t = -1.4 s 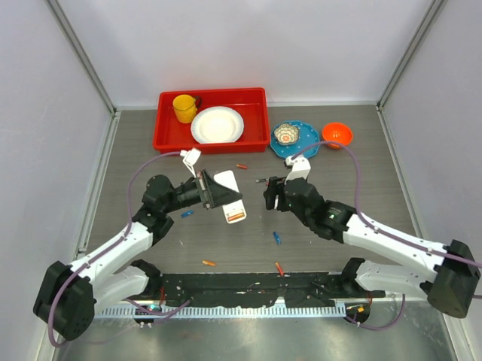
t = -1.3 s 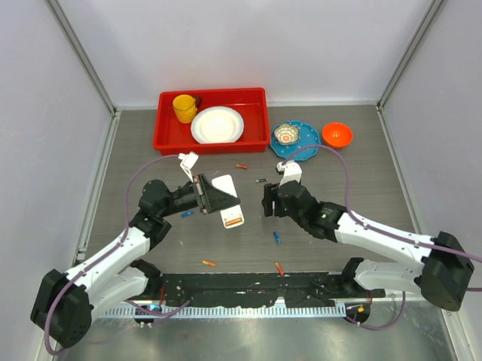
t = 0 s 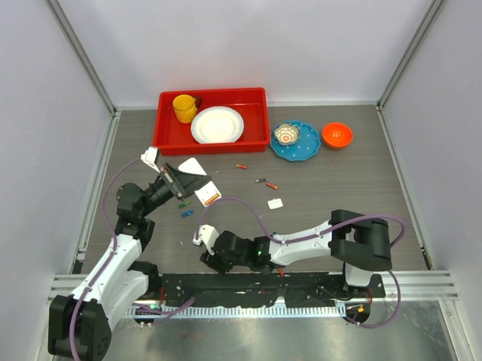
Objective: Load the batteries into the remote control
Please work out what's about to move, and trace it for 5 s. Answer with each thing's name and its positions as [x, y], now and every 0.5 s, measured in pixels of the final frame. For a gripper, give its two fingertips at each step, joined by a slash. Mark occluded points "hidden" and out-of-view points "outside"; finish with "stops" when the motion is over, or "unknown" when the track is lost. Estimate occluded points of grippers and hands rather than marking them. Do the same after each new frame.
white remote control: [200, 182] [200, 183] [201, 184] [204, 186] [223, 204] [232, 213] [233, 222] stops
orange battery: [212, 199] [212, 199] [212, 200] [213, 203] [226, 223] hidden hidden hidden hidden hidden hidden
robot's left gripper: [209, 177]/[209, 176] [209, 177]/[209, 176] [210, 178]/[210, 177] [213, 181]/[213, 180] [232, 203]/[233, 202] [244, 216]/[244, 215] [247, 224]/[248, 223] stops
robot's right gripper: [209, 265]/[215, 252] [210, 268]/[213, 258] [218, 261]/[219, 259] [244, 239]/[245, 237] [249, 220]/[250, 217] [258, 234]/[258, 231] [247, 241]/[247, 238] [240, 242]/[241, 240] [239, 241]/[239, 238] [241, 235]/[241, 233] [243, 239]/[243, 236]

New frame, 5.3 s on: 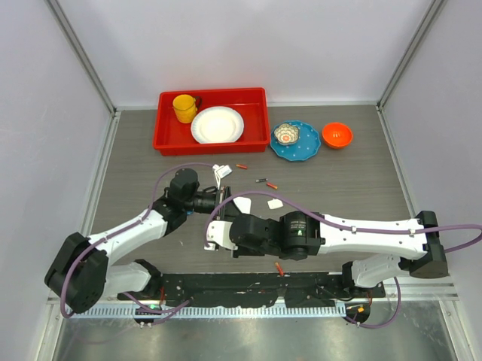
white remote control: [236, 222] [237, 221] [238, 220] [240, 217] [242, 217] [245, 212] [239, 199] [227, 191] [223, 189] stops
orange battery: hidden hidden hidden hidden [246, 235] [249, 228] [250, 211] [241, 201] [237, 199] stops
orange battery: hidden hidden hidden hidden [243, 238] [247, 232] [248, 216] [241, 206] [237, 203] stops
robot's left gripper: [249, 224]/[250, 224] [251, 224]/[252, 224] [252, 223]/[253, 222] [252, 220]/[253, 220] [254, 218]/[255, 217] [256, 216]/[257, 216] [249, 195]/[250, 194] [235, 184]/[236, 184] [231, 181]/[232, 181] stops
robot's right gripper: [244, 240]/[244, 237] [242, 239]/[242, 236] [240, 241]/[241, 232] [238, 244]/[240, 229] [236, 232]/[241, 213] [248, 203]/[261, 185] [263, 202]/[278, 200] [257, 195]/[266, 198] [249, 194]/[258, 197] [243, 193]/[251, 195] [241, 193]/[249, 195]

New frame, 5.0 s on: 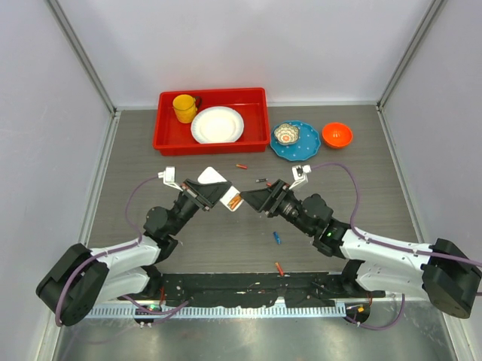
robot's right gripper: [241, 193]/[249, 195] [238, 193]/[245, 195] [234, 193]/[239, 194] [232, 193]/[236, 194] [230, 194]/[233, 195] [229, 195]/[232, 195] [229, 193]/[232, 194] [231, 189]/[235, 189] [231, 192]/[238, 193] [232, 193]/[240, 193] [241, 187]/[250, 188]

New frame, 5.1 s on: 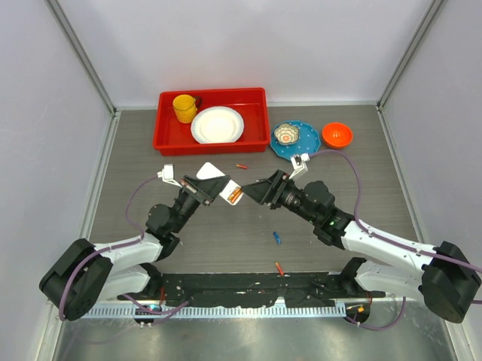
robot's right gripper: [242, 187]/[251, 189] [243, 183]/[250, 186] [242, 184]/[249, 187] [241, 184]/[249, 187] [242, 183]/[249, 186] [240, 186]/[245, 188] [240, 187]/[245, 190] [240, 187]/[244, 189] [239, 186]/[242, 188] stops

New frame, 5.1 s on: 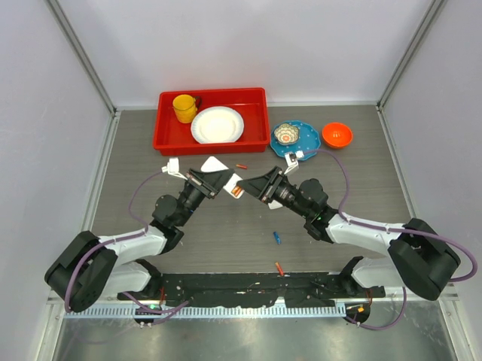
robot's right gripper: [237, 184]/[239, 185] [237, 181]/[239, 183] [236, 181]/[238, 182] [235, 186]/[238, 189] [239, 185]/[244, 188] [244, 187]/[249, 189] [247, 184]/[251, 187] stops

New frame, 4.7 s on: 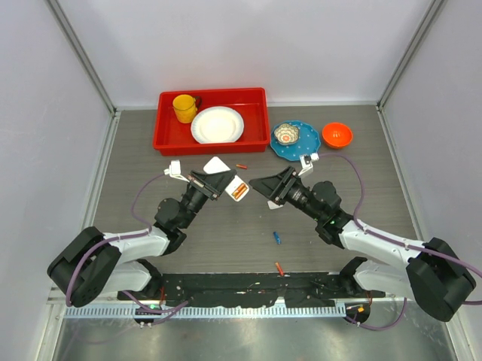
white remote control: [226, 179] [227, 179] [227, 179] [227, 178] [226, 178] [227, 177] [226, 174] [224, 173] [222, 170] [225, 178] [212, 181]
orange battery: [238, 190] [239, 190] [239, 190] [238, 190] [238, 189] [238, 188] [238, 185] [235, 184] [234, 182] [236, 190] [223, 193]
orange battery: [240, 193] [241, 193] [241, 193] [240, 193] [240, 192] [240, 191] [240, 188] [237, 187] [236, 185] [239, 193] [225, 197]
robot's left gripper: [234, 171]/[235, 170] [235, 171]/[235, 170] [235, 171]/[235, 170] [235, 170]/[235, 170] [235, 169]/[235, 168] [235, 168]/[236, 168] [235, 165]/[235, 164] [234, 164]/[234, 163] [231, 160]/[231, 159] [233, 169]/[234, 169] [221, 173]/[221, 173]
robot's right gripper: [250, 181]/[254, 185] [247, 180]/[251, 184] [245, 181]/[249, 185] [243, 183]/[246, 187] [242, 185]/[245, 188] [241, 184]/[243, 186] [240, 181]/[242, 183] [239, 180]/[240, 182] [235, 178]/[239, 179] [243, 179]/[251, 183] [267, 168]/[284, 171]

